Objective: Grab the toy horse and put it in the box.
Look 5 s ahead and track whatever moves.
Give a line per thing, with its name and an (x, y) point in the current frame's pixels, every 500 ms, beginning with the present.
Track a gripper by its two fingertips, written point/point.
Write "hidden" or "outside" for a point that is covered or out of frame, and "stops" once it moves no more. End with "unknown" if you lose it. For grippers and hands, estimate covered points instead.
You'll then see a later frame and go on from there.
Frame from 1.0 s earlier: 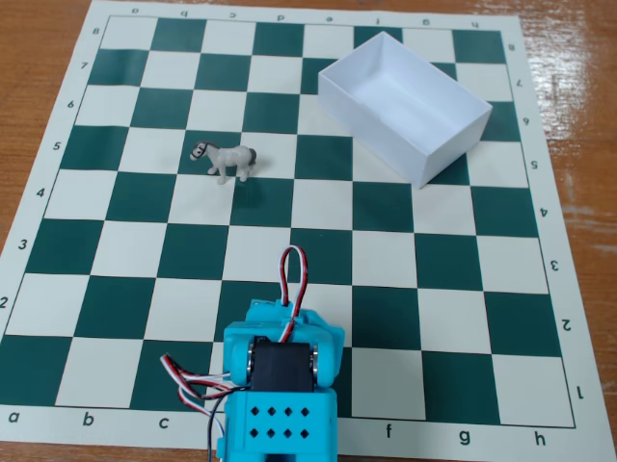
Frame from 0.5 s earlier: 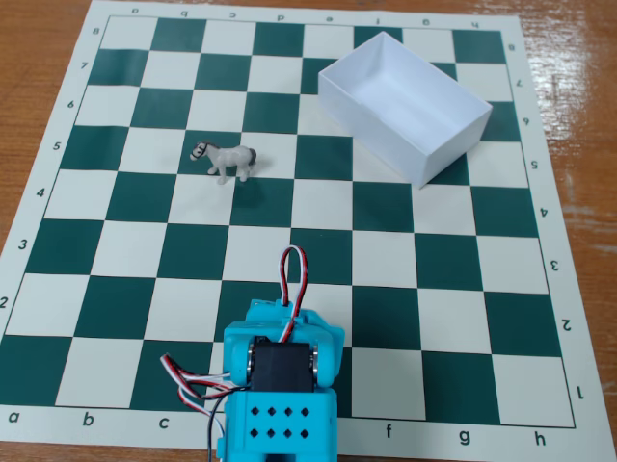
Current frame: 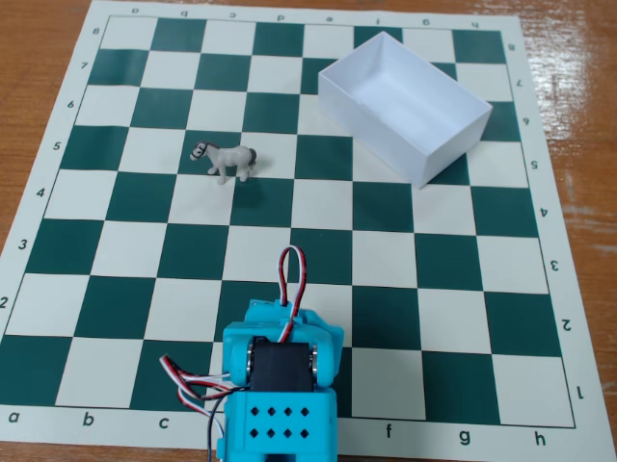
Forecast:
grey toy horse: (225, 160) (225, 160) (225, 160) (225, 160) hidden hidden hidden hidden hidden (243, 163) hidden
gripper: outside outside (278, 419)/(291, 422) (263, 364)/(312, 375) (259, 341)/(309, 354) (250, 315)/(300, 324) (247, 288)/(293, 294) (246, 281)/(290, 287) (246, 284)/(273, 287) (264, 275)/(271, 277) (315, 193)/(322, 196)

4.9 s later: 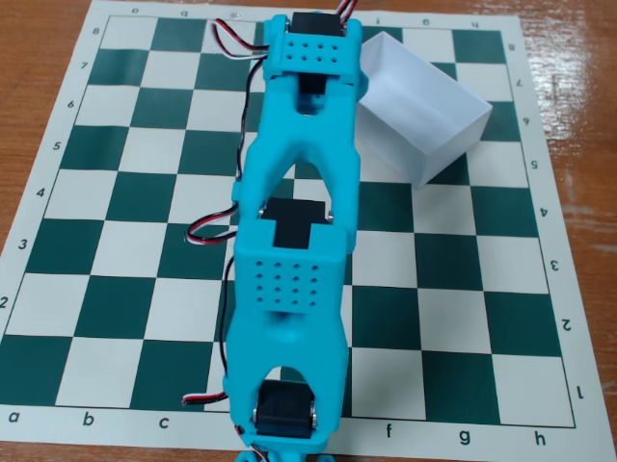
gripper: (303, 204)/(310, 207) (366, 144)/(372, 146) (376, 122)/(406, 130) (344, 153)/(391, 165) (294, 300)/(346, 310) outside outside stops

